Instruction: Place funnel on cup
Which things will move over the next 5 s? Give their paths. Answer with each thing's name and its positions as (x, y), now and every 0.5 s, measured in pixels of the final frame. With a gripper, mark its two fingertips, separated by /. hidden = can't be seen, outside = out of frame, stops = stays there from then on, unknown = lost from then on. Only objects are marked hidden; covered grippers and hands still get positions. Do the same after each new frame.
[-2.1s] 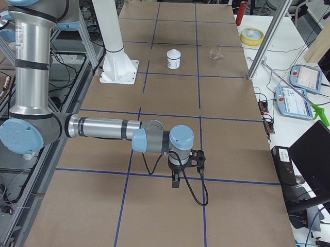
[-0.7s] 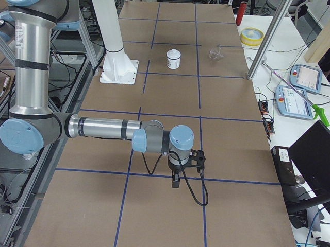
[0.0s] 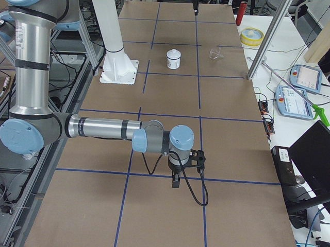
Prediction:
white lid with knob: (174, 54) (174, 54) (174, 54) (174, 54) (174, 54) (174, 54) (175, 49) (176, 42) (177, 40) (178, 47) (178, 48)
robot's left gripper: (195, 16)/(194, 18) (183, 38)/(186, 43) (175, 46)/(178, 52) (173, 49)/(175, 54) (173, 51)/(175, 55) (173, 52)/(174, 55) (173, 50)/(174, 53) (177, 35)/(177, 37) (177, 38)/(176, 40) (178, 45)/(177, 47) (178, 46)/(177, 48)

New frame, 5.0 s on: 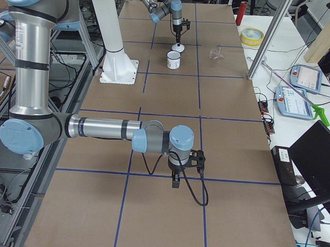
clear funnel: (216, 54) (216, 54) (216, 54) (216, 54) (216, 54) (216, 54) (216, 54) (216, 54) (212, 49) (205, 40) (189, 33)
robot's left gripper: (178, 46)/(177, 48) (179, 45)/(178, 49) (188, 40)/(193, 43) (200, 42)/(209, 39) (209, 48)/(219, 43) (213, 52)/(222, 46) (215, 52)/(223, 47) (219, 51)/(220, 50) (221, 46)/(222, 46) (210, 38)/(211, 37) (192, 34)/(192, 34)

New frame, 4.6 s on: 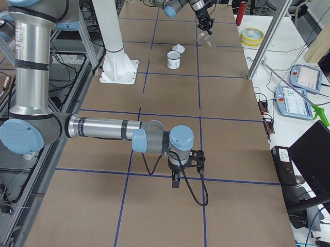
clear funnel: (204, 39) (187, 32) (180, 34) (175, 36) (173, 40) (173, 45) (173, 49) (173, 51) stops
robot's left gripper: (207, 36)/(208, 36) (190, 34)/(190, 34) (182, 34)/(183, 35) (176, 41)/(177, 41) (175, 44)/(175, 45) (174, 53)/(174, 53) (174, 56)/(174, 56) (173, 59)/(173, 60) (173, 60)/(173, 60) (173, 54)/(175, 59) (184, 31)/(184, 36)

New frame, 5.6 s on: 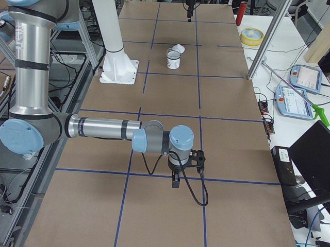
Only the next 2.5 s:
robot's left gripper: (191, 5)/(189, 10) outside/(179, 3) stops

